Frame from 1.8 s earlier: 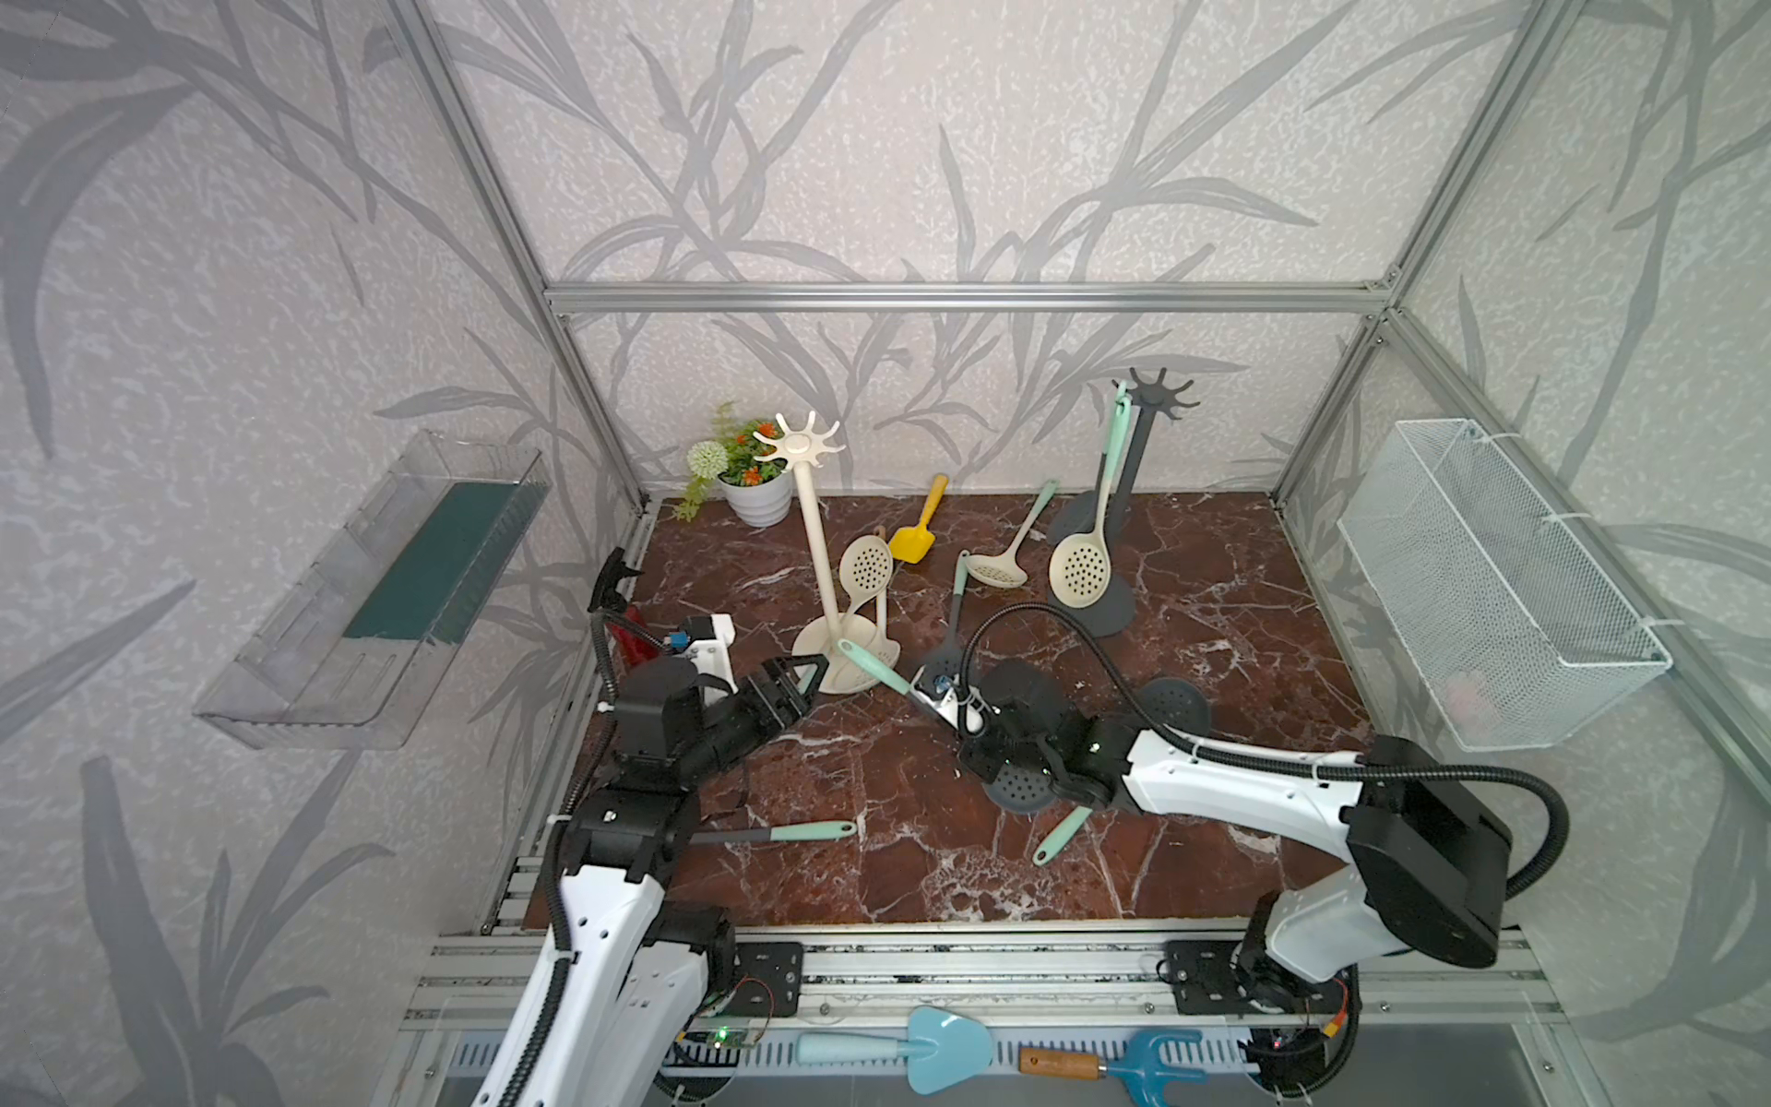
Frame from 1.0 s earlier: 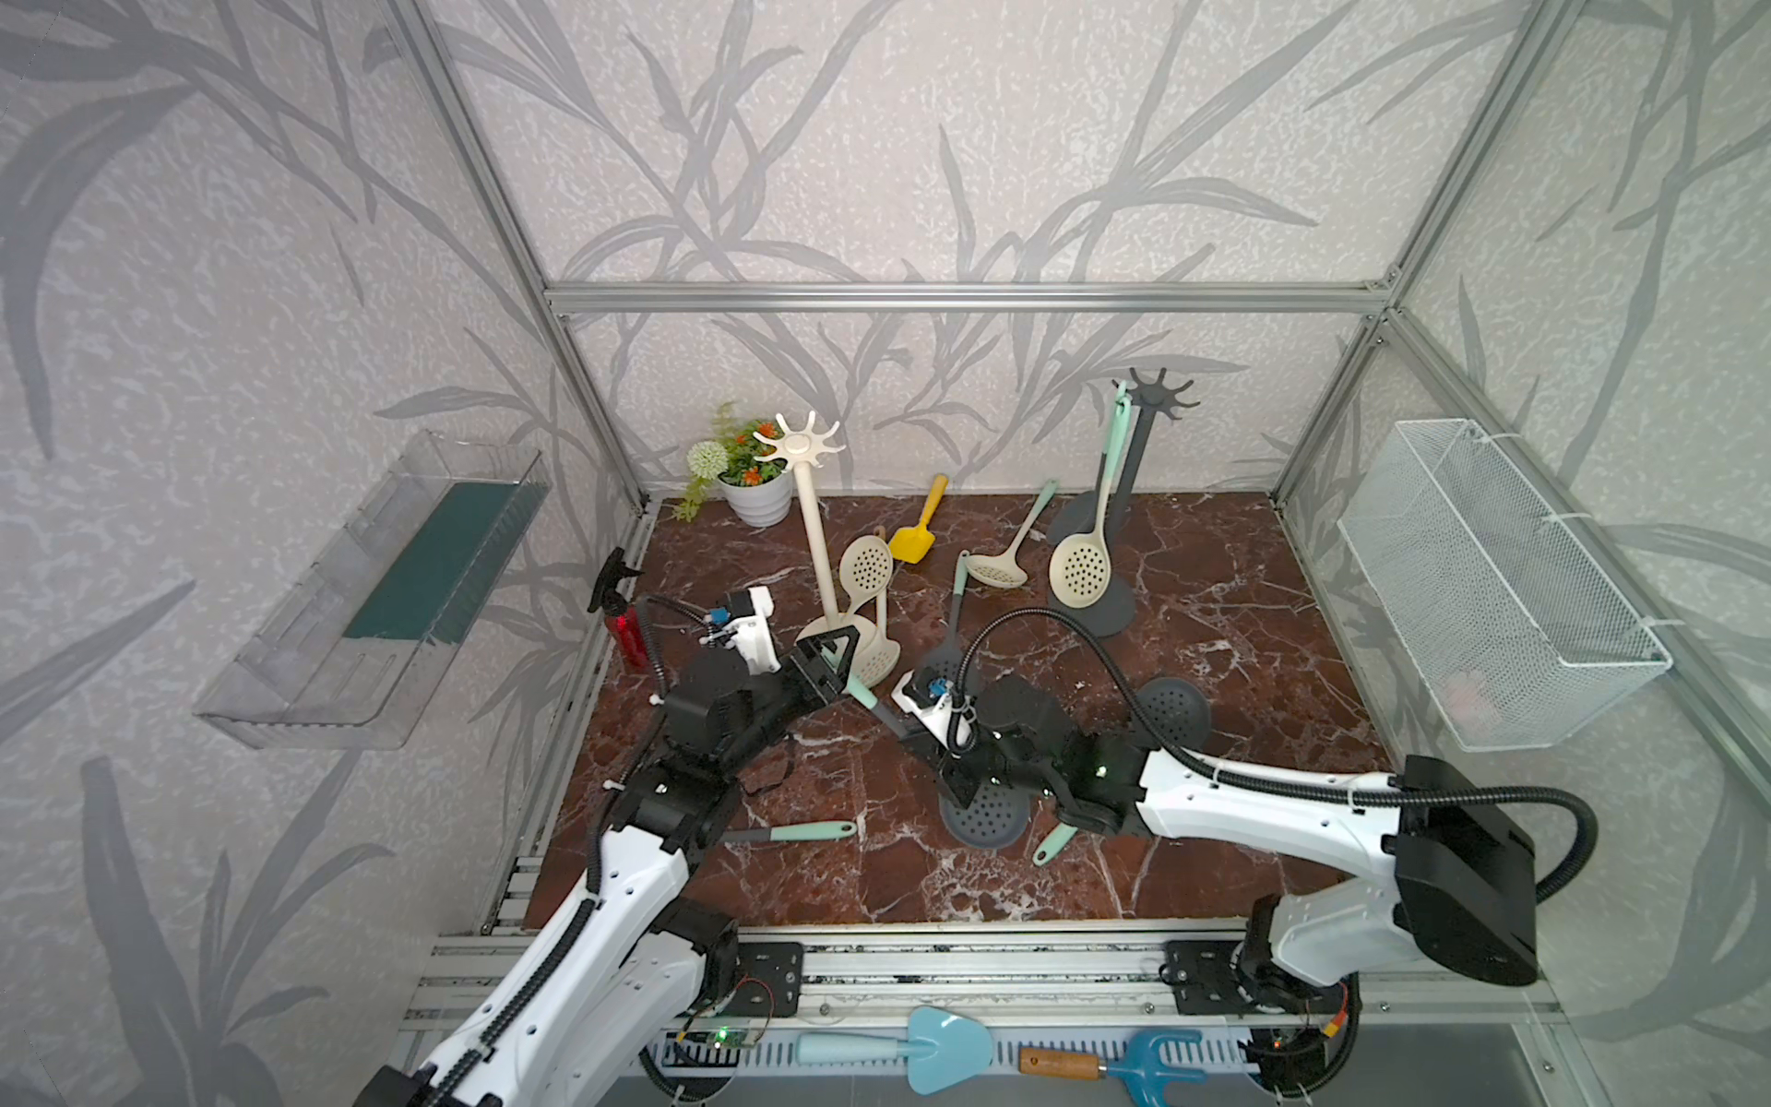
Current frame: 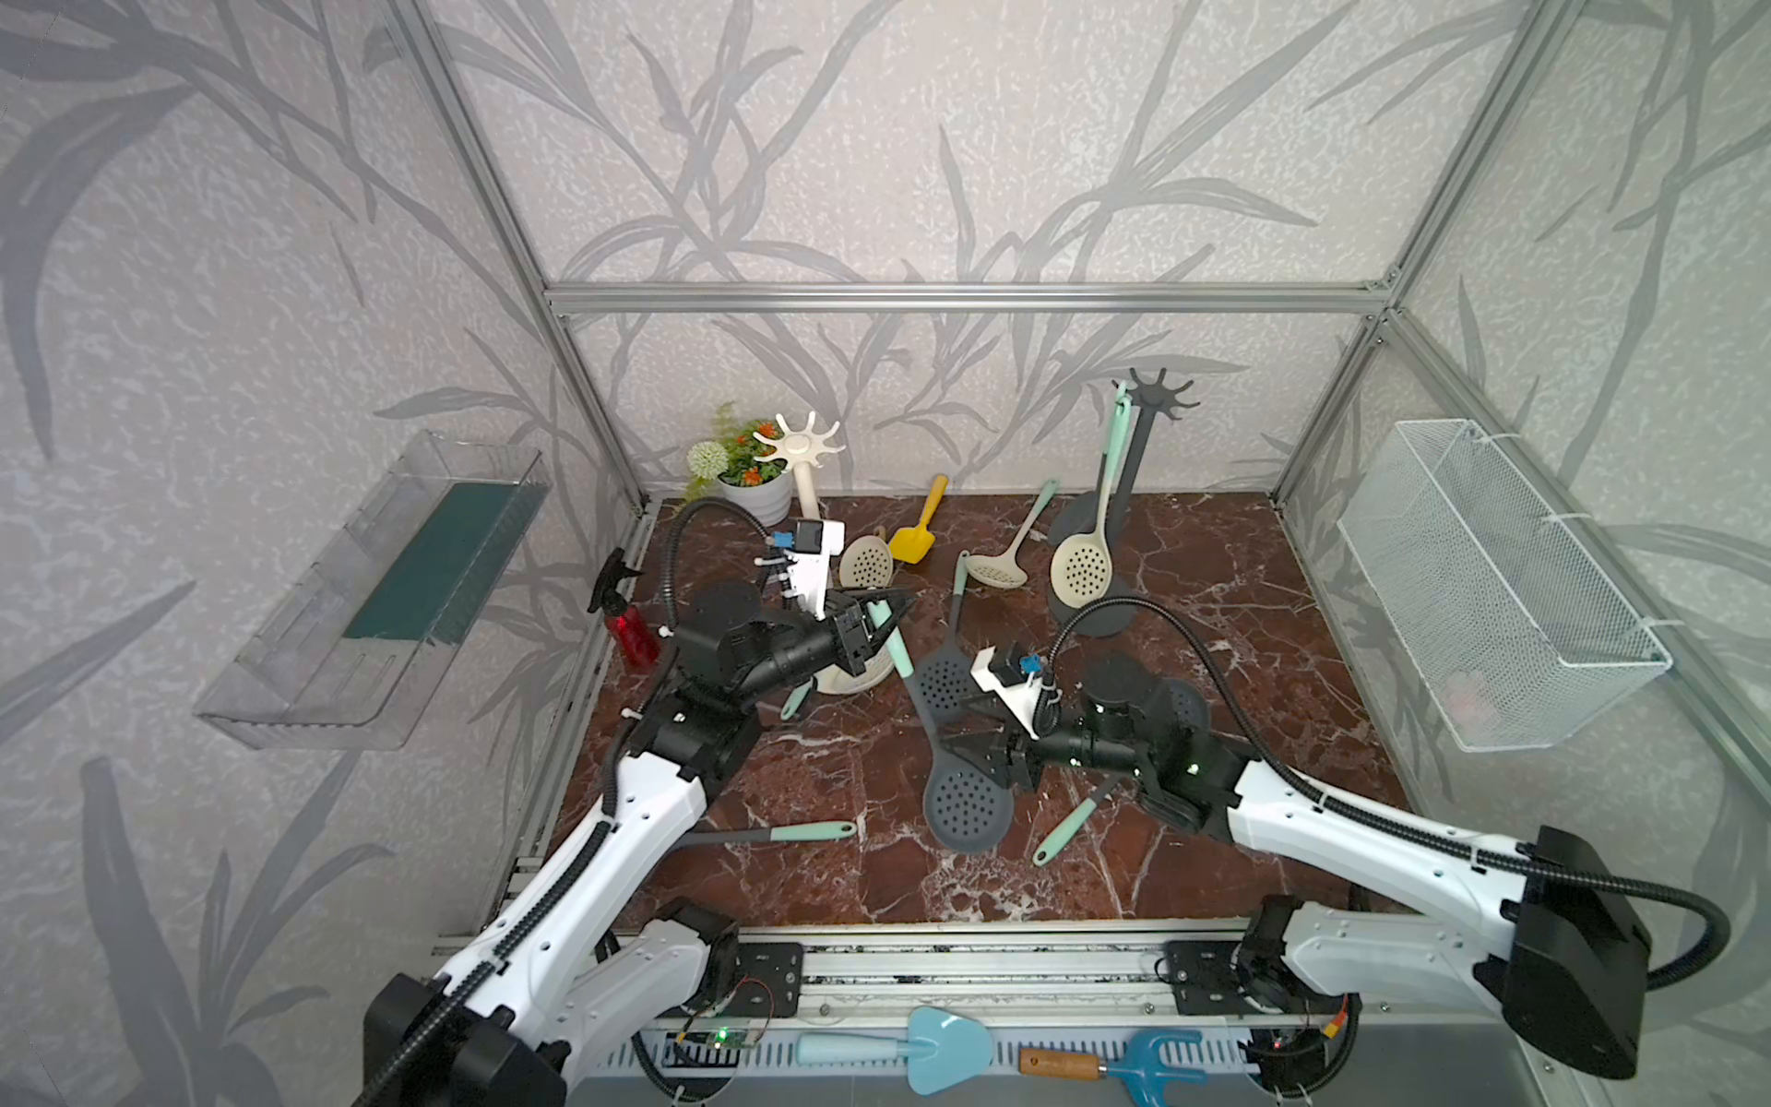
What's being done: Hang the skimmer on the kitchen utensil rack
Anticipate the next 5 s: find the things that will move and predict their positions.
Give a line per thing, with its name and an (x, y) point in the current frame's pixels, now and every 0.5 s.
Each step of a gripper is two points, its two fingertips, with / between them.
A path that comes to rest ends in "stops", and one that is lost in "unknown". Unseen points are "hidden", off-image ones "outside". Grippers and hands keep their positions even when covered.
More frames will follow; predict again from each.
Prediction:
large grey skimmer with mint handle: (935, 733) (966, 720) (1000, 689) (1041, 629) (1083, 578) (1099, 560) stops
robot's left gripper: (912, 595)/(915, 596) (976, 575)/(978, 577) (1013, 568)/(1014, 571) (934, 553)/(975, 574) (906, 570)/(968, 591) (915, 574)/(974, 597) (927, 580)/(981, 604) stops
robot's right gripper: (944, 743)/(958, 706) (956, 736)/(967, 699) (975, 706)/(976, 704) (1033, 643)/(1034, 641) (1067, 579)/(1068, 578) (1080, 568)/(1081, 567) stops

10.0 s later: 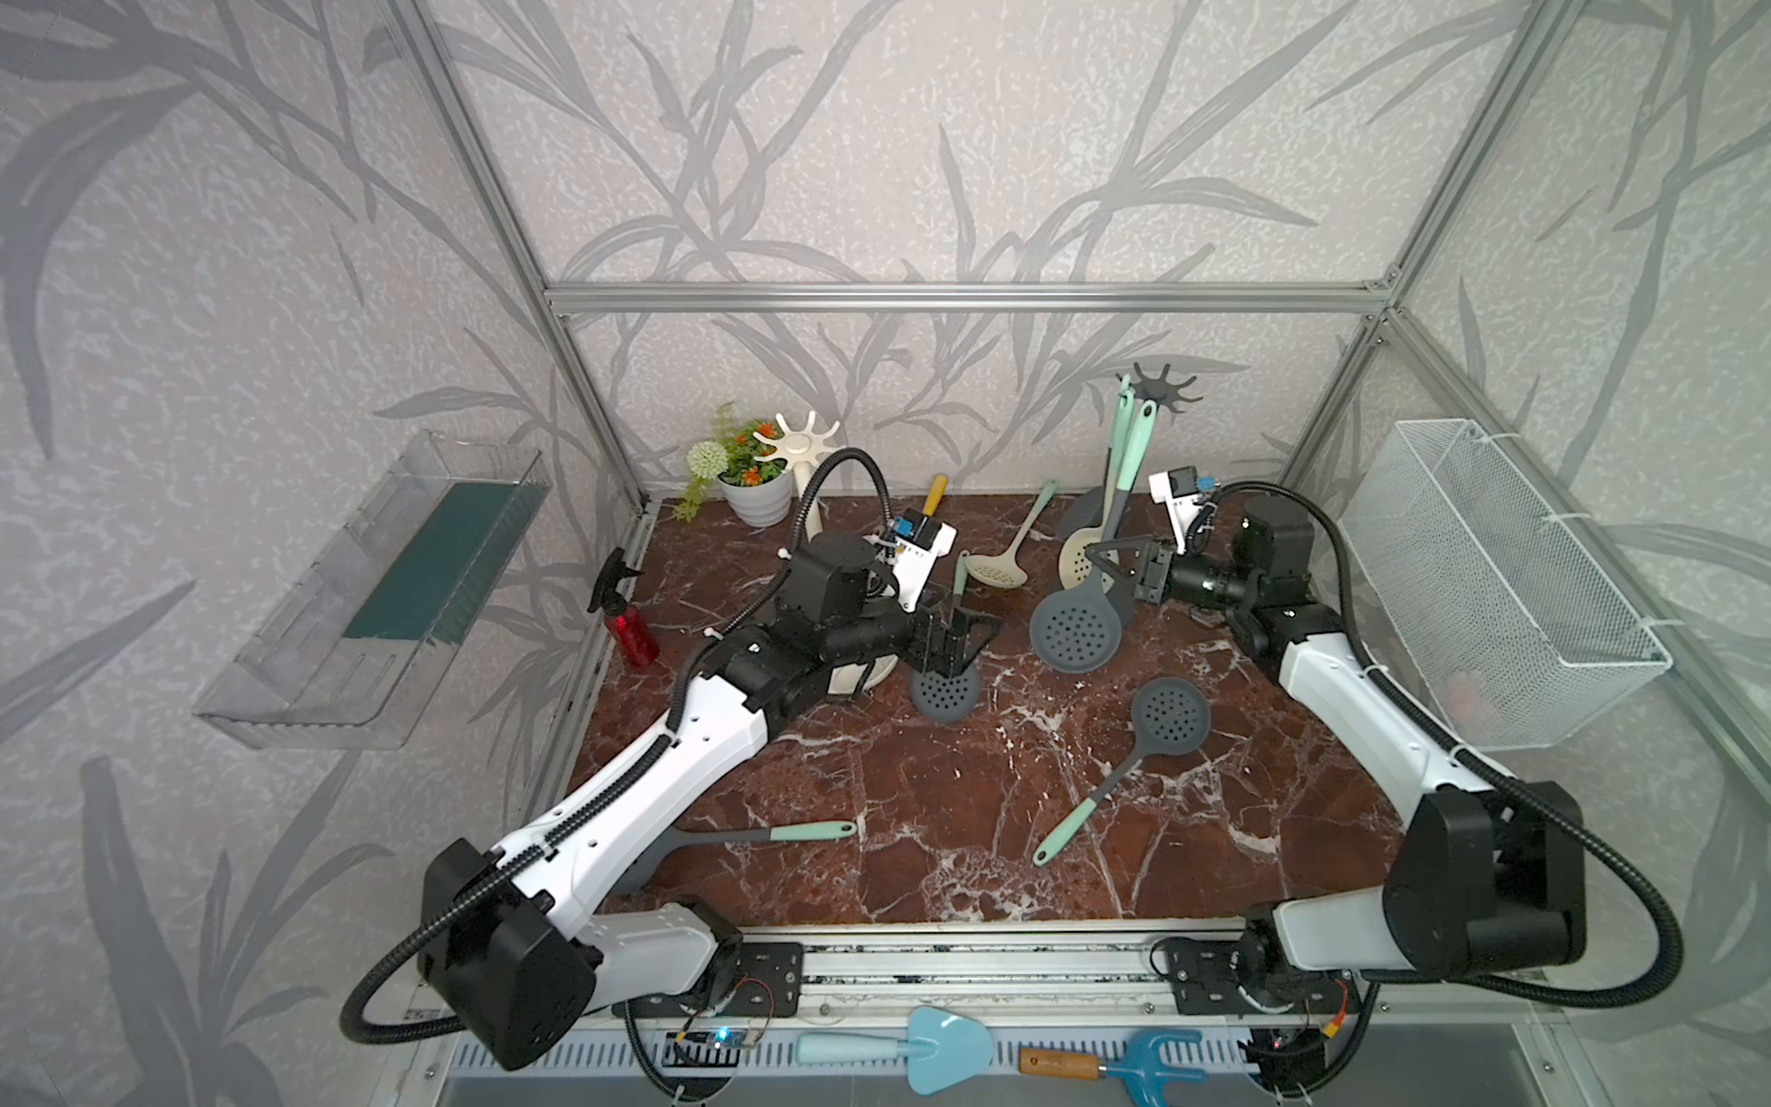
large grey skimmer with mint handle: (1126, 767) (1126, 767) (1126, 767) (1126, 767) (1126, 767) (1126, 767) (1126, 767) (1108, 750) (1082, 734) stops
robot's right gripper: (1087, 551)/(1088, 551) (1083, 554)/(1084, 553) (1083, 541)/(1084, 541) (1090, 543)/(1095, 545) (1126, 543)/(1147, 545) (1131, 687)/(1158, 698) (1114, 769)/(1141, 790) (1065, 771)/(1090, 796) (983, 709)/(1008, 729) (986, 722)/(1017, 706) (1035, 719)/(1059, 695)

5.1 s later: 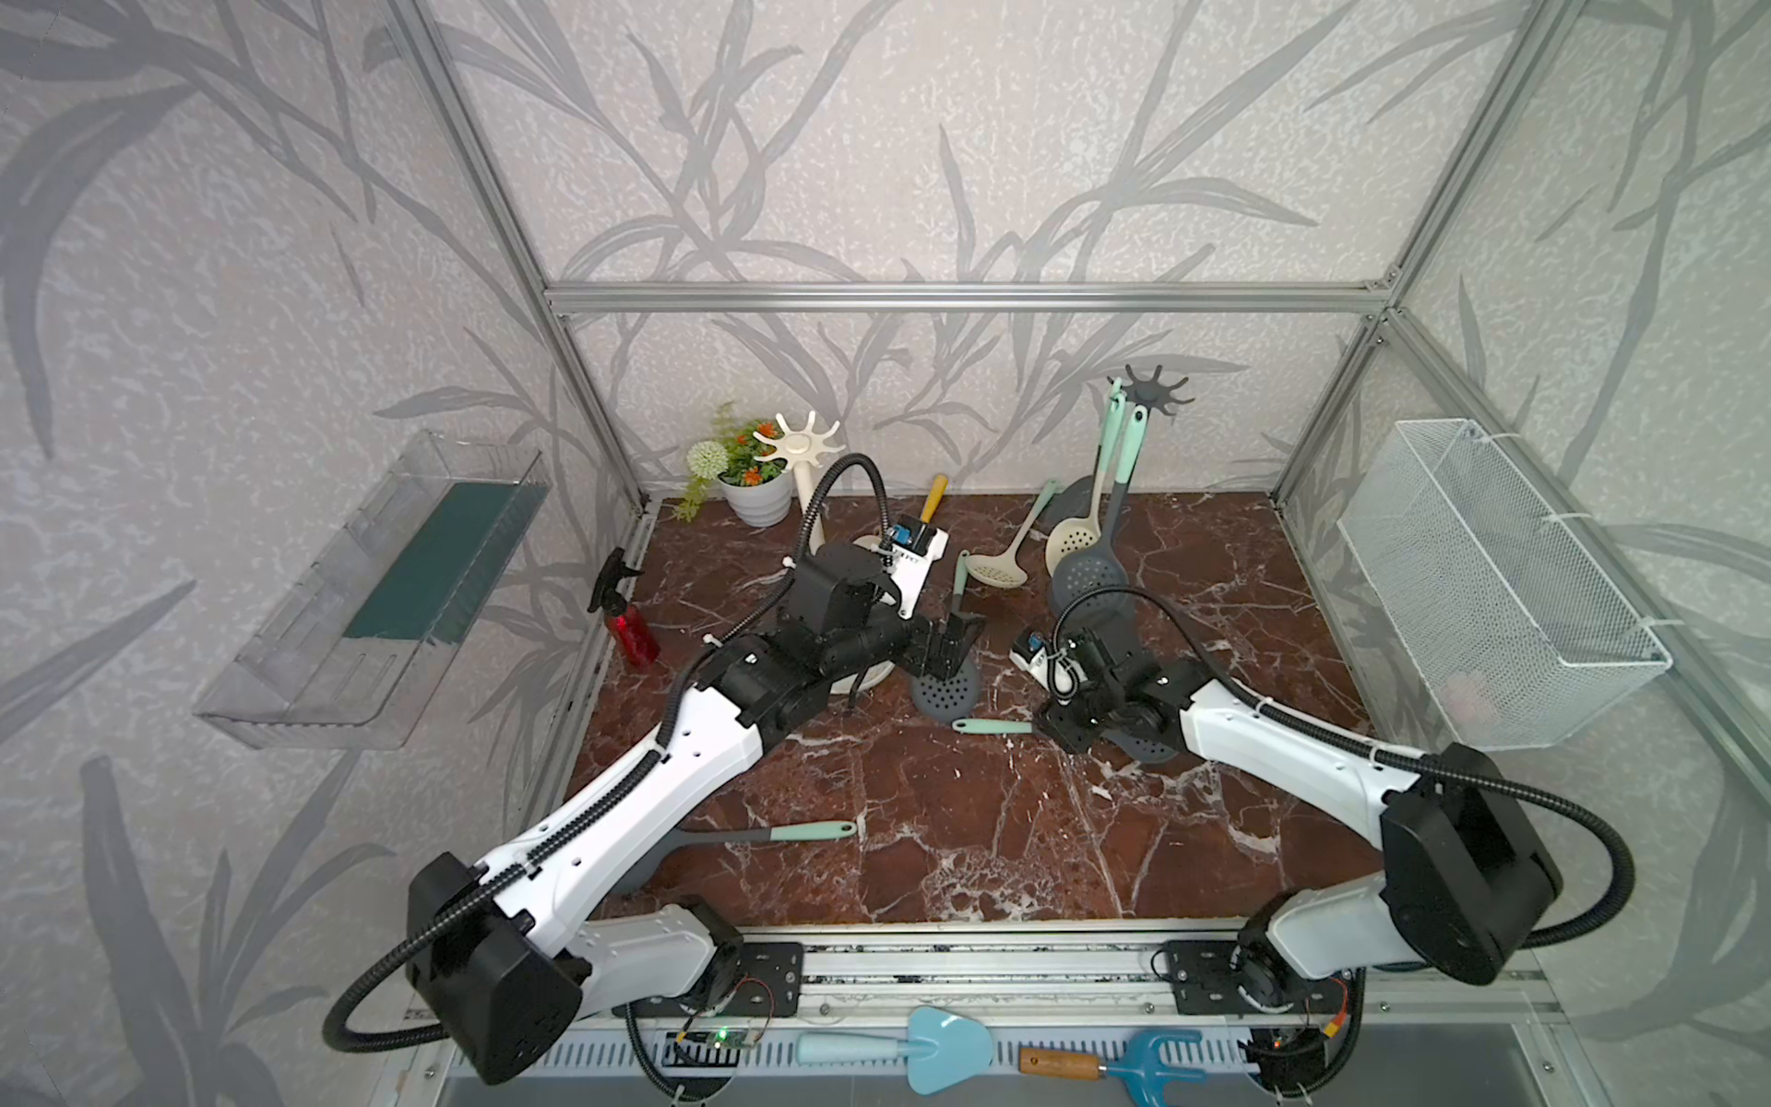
large grey skimmer with mint handle: (1076, 731) (1076, 731) (1076, 731) (1081, 742) (1089, 769) (1088, 751) (1070, 736) (1040, 732) (1013, 728) stops
robot's left gripper: (928, 591)/(986, 624) (922, 595)/(980, 625) (922, 596)/(980, 625) (922, 596)/(981, 625) (924, 596)/(982, 626) (931, 599)/(988, 627) (980, 623)/(1025, 649) (993, 630)/(1030, 658) (1004, 625)/(1011, 630) stops
robot's right gripper: (1035, 724)/(1057, 698) (1041, 742)/(1059, 715) (1040, 749)/(1055, 725) (1042, 746)/(1049, 736) (1056, 753)/(1060, 749) (1059, 730)/(1065, 725) (1048, 694)/(1054, 690) (1031, 690)/(1037, 686) (994, 708)/(1000, 702) (982, 711)/(1009, 688) (971, 716)/(995, 693)

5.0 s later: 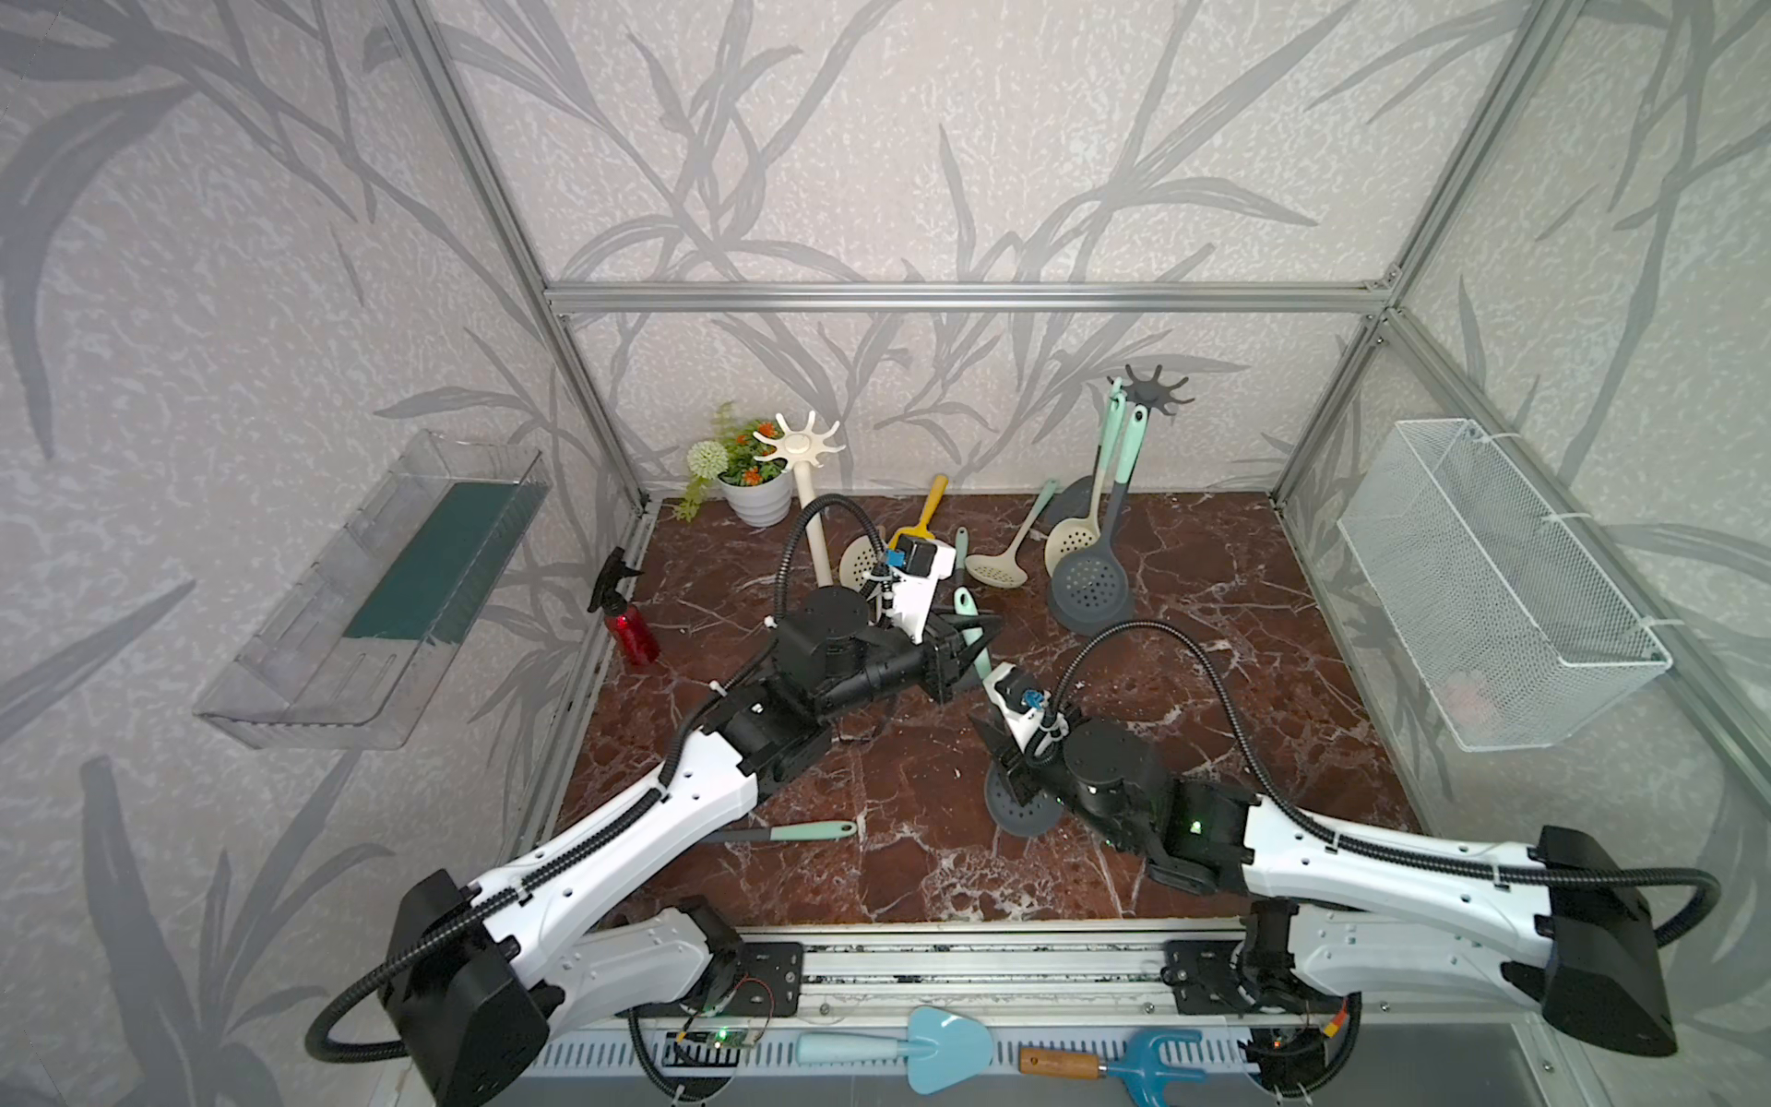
large grey skimmer with mint handle: (1005, 717) (999, 717) (1035, 692) (1142, 625) (1189, 573) (1171, 561) (1168, 552) stops
robot's right gripper: (971, 716)/(995, 693) (977, 720)/(989, 709) (1019, 694)/(1025, 690) (1152, 638)/(1160, 636) (1162, 572)/(1169, 571) (1147, 571)/(1153, 569) (1142, 564)/(1149, 563) stops

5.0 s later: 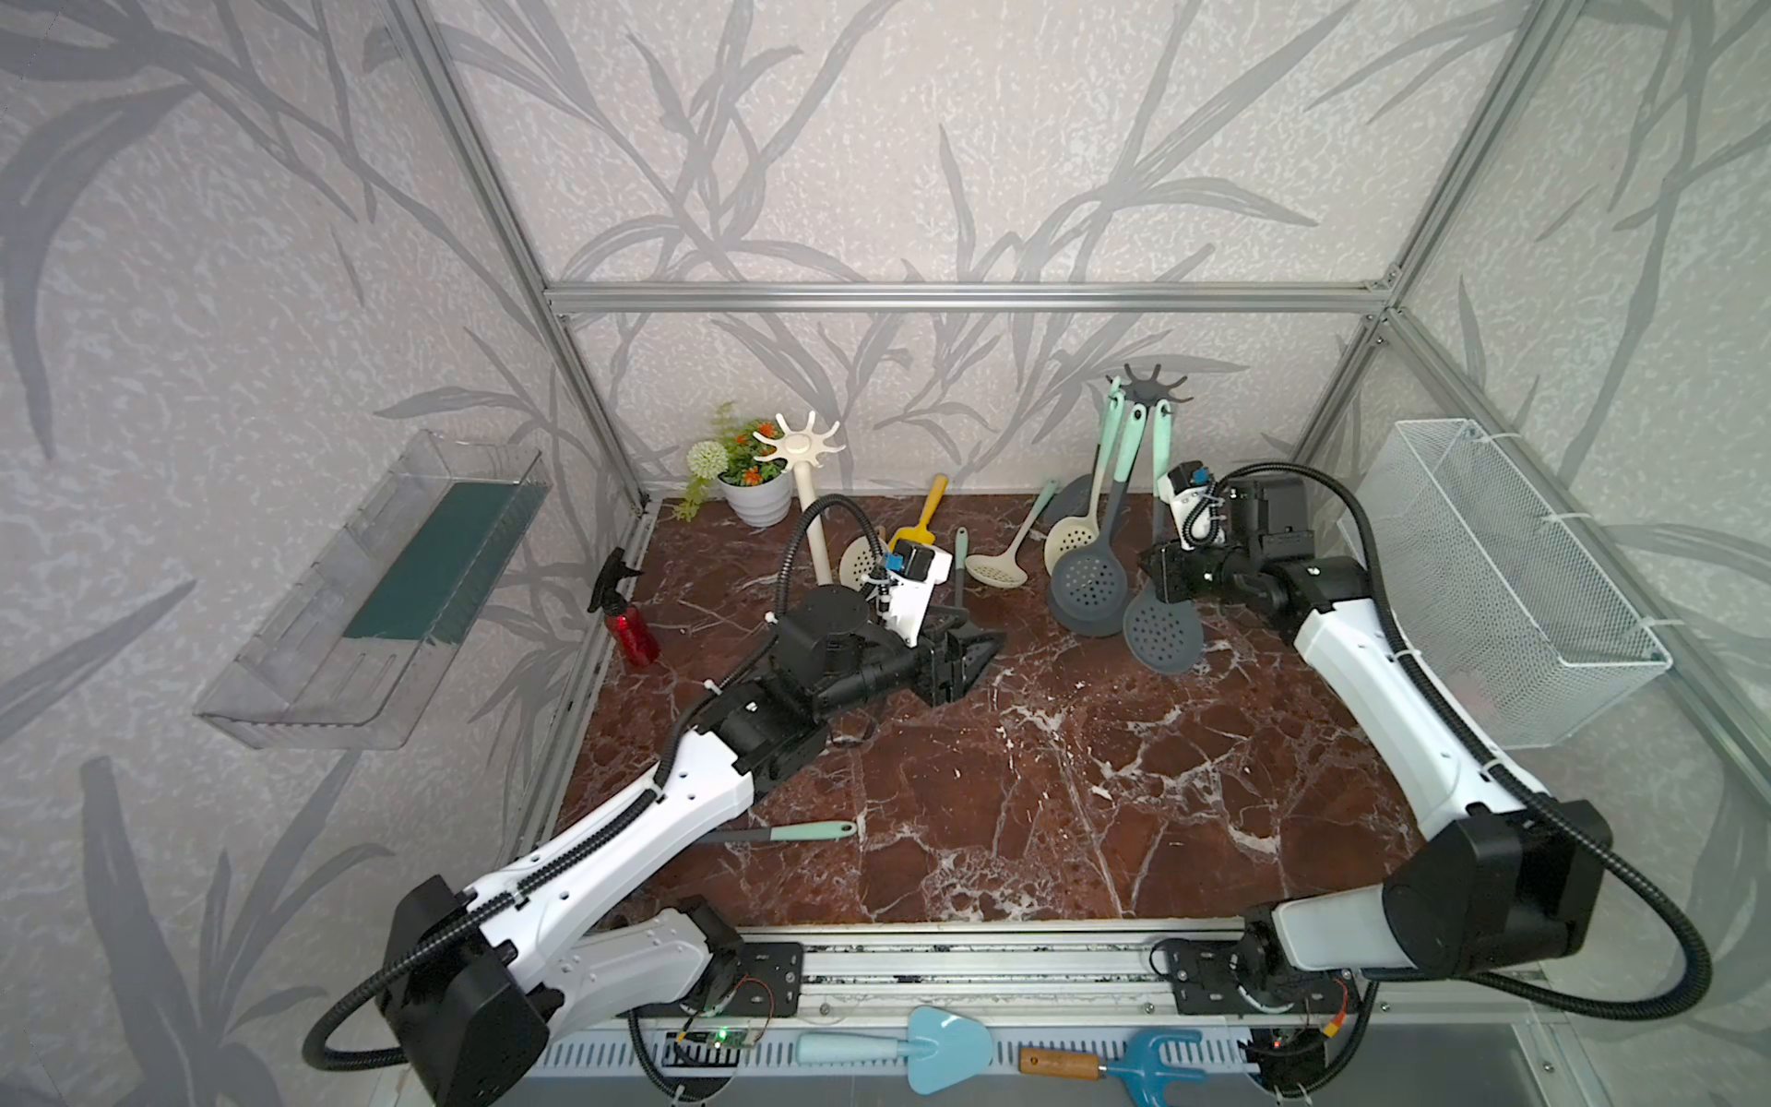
robot's left gripper: (973, 617)/(1005, 639) (970, 617)/(1004, 639) (962, 614)/(999, 636) (935, 606)/(973, 620) (858, 683)/(896, 687) (794, 772)/(830, 762) (770, 853)/(811, 834) (793, 852)/(826, 838) (865, 803)/(892, 795) (878, 780)/(905, 772) (817, 860)/(836, 853)
robot's right gripper: (1136, 559)/(1142, 557) (1135, 556)/(1161, 550) (1112, 640)/(1149, 628) (1095, 665)/(1130, 647) (1053, 691)/(1082, 669) (1030, 708)/(1054, 683) stops

